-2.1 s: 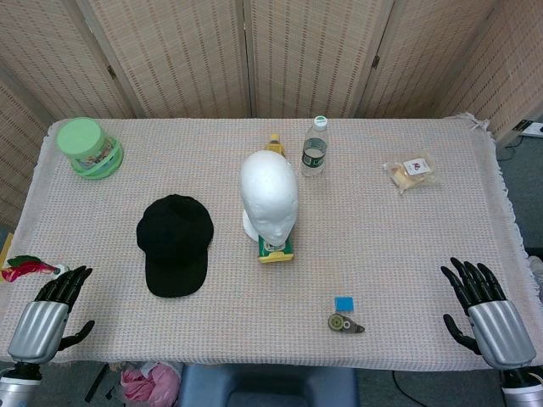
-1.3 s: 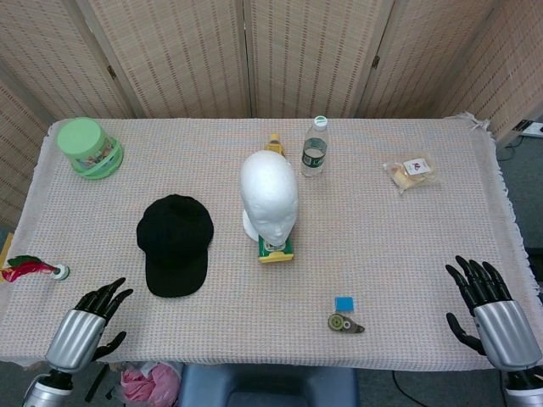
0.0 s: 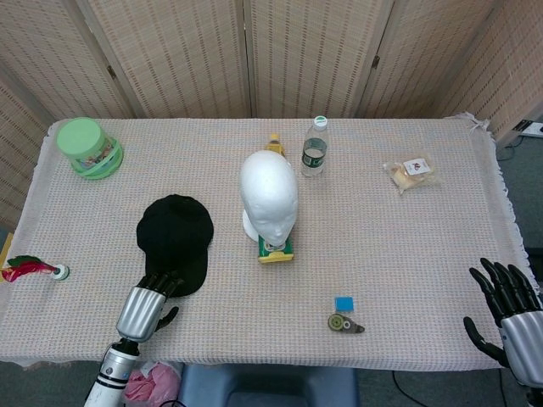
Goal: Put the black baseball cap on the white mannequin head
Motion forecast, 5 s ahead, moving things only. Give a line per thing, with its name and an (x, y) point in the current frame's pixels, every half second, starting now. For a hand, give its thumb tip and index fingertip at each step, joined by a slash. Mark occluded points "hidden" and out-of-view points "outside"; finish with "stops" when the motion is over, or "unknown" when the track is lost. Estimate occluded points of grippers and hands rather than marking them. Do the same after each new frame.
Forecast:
black baseball cap: (176, 243) (176, 243) (176, 243) (176, 243) (175, 243) (175, 241) (175, 241) (176, 240) (173, 237) (167, 233) (156, 230)
left hand: (176, 308)/(183, 282) (180, 306)/(185, 280) (179, 305)/(183, 278) (179, 302)/(183, 277) (176, 297)/(179, 274) (173, 293)/(175, 272) (169, 290)/(170, 270) (170, 288)/(171, 270) (162, 284)/(164, 267) (151, 280)/(150, 263) (140, 275)/(134, 259)
right hand: (466, 318)/(470, 269) (465, 320)/(469, 270) (466, 320)/(470, 271) (468, 324)/(474, 274) (470, 325)/(476, 276) (471, 326)/(477, 276) (469, 326)/(474, 277) (468, 328)/(473, 280) (470, 332)/(476, 283) (467, 335)/(474, 284) (461, 337)/(474, 281)

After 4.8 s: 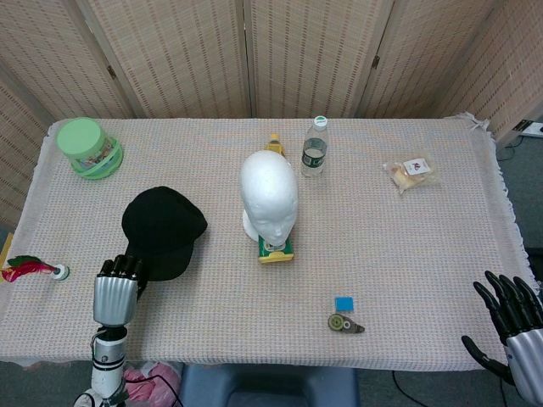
black baseball cap: (162, 231) (144, 224) (136, 207) (160, 195) (185, 172) (197, 151) (224, 137) (224, 140) (254, 155) (259, 167) (263, 182)
left hand: (145, 276)/(141, 260) (129, 271)/(121, 256) (120, 262)/(113, 246) (140, 250)/(136, 235) (158, 222)/(156, 204) (178, 194)/(179, 174) (198, 171)/(200, 150) (211, 177)/(216, 158) (236, 191)/(242, 173) (245, 208)/(251, 190) (256, 227)/(261, 210)
right hand: (463, 337)/(474, 283) (458, 336)/(472, 279) (455, 336)/(467, 279) (455, 335)/(468, 278) (459, 324)/(472, 266) (463, 312)/(478, 254) (466, 301)/(483, 242) (470, 296)/(487, 237) (473, 300)/(491, 241) (473, 303)/(490, 244) (473, 307)/(490, 247)

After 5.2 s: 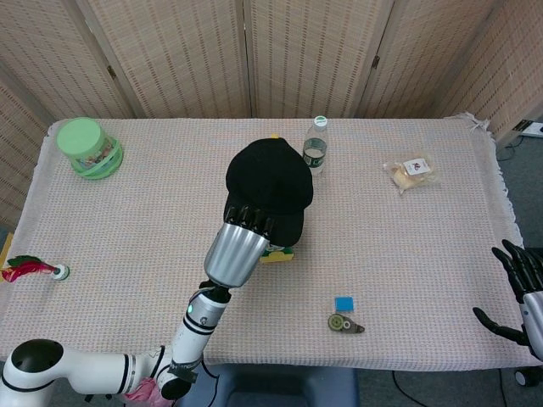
black baseball cap: (268, 192) (265, 197) (266, 201) stops
left hand: (266, 237)/(271, 220) (262, 240)/(268, 223) (253, 239)/(258, 219) (229, 241)/(237, 215) (211, 242)/(220, 210) (196, 242)/(204, 205) (166, 254)/(167, 209) (134, 272)/(133, 225) (95, 292)/(90, 245) (70, 305)/(61, 256) (65, 308)/(53, 259)
right hand: (474, 309)/(493, 248) (477, 308)/(496, 249) (478, 306)/(498, 248) (480, 306)/(499, 248) (481, 308)/(501, 250) (481, 310)/(502, 254) (477, 322)/(495, 265) (465, 326)/(477, 272) (460, 321)/(467, 268) (461, 312)/(466, 259) (459, 309)/(465, 256)

